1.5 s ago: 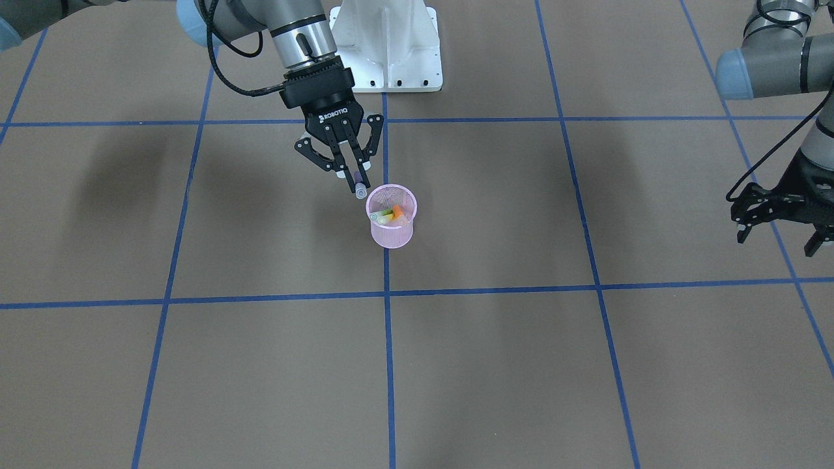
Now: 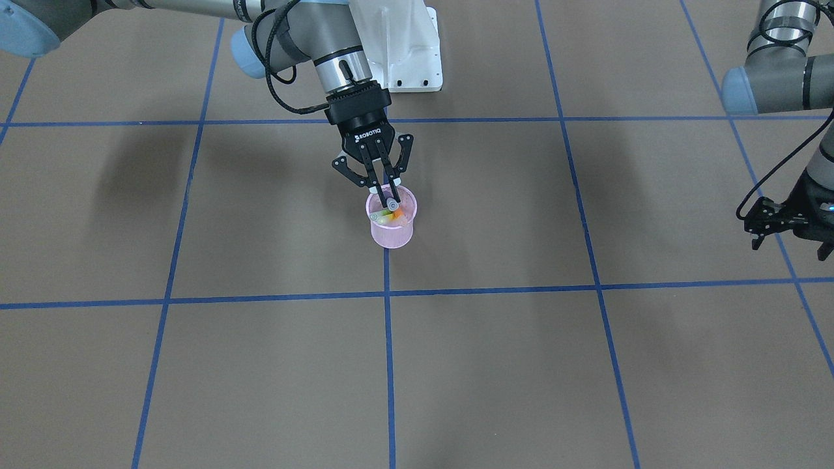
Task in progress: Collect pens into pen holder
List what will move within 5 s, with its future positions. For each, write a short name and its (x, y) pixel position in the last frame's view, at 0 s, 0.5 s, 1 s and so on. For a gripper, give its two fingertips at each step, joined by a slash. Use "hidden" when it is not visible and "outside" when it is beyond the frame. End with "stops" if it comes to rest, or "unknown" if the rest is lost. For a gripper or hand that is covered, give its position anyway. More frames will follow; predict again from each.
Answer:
purple pen: (390, 197) (390, 197) (391, 207) (392, 223) stops
robot's left gripper: (818, 258)/(757, 248) (818, 259)/(758, 249) (818, 261)/(757, 251) (833, 258)/(772, 248) outside/(798, 234) outside outside outside outside outside outside
robot's right gripper: (398, 203)/(389, 206) (397, 202)/(388, 205) (412, 192)/(384, 203) (362, 190)/(308, 208) (169, 224)/(102, 227) outside outside outside outside outside outside

